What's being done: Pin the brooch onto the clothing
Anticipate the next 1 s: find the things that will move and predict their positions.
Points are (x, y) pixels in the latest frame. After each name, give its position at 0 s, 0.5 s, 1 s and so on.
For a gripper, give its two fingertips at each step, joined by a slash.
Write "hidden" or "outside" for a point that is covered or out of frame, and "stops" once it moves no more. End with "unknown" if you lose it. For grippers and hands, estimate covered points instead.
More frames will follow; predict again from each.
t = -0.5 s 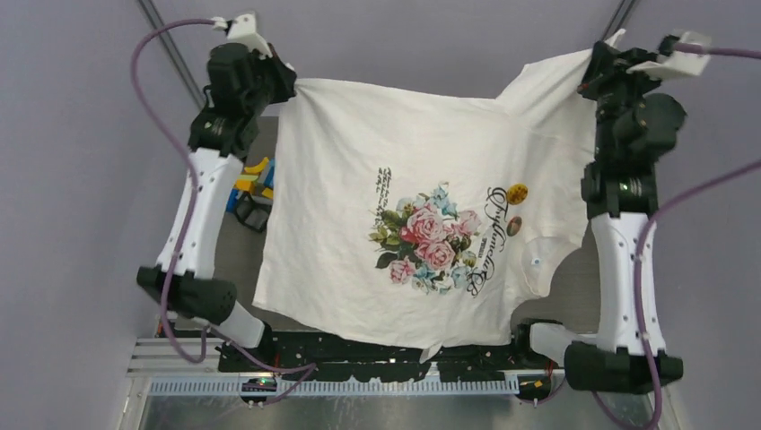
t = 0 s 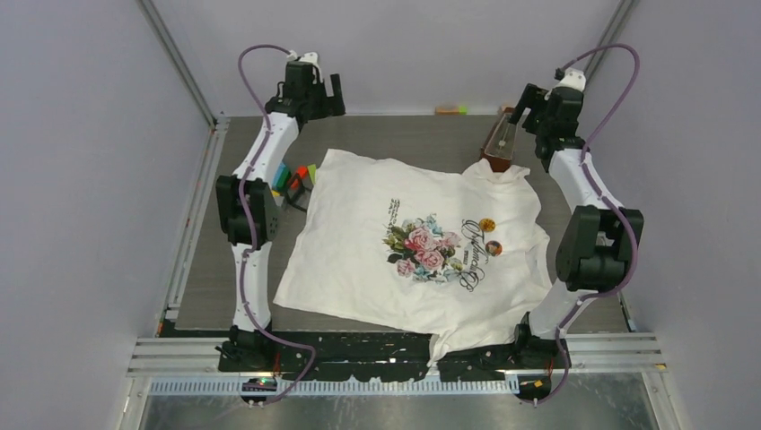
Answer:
robot's left gripper: (312, 111)/(343, 107) (279, 127)/(312, 117) (251, 176)/(289, 168)
robot's right gripper: (517, 110)/(546, 119) (541, 111)/(576, 123) (548, 165)/(583, 181)

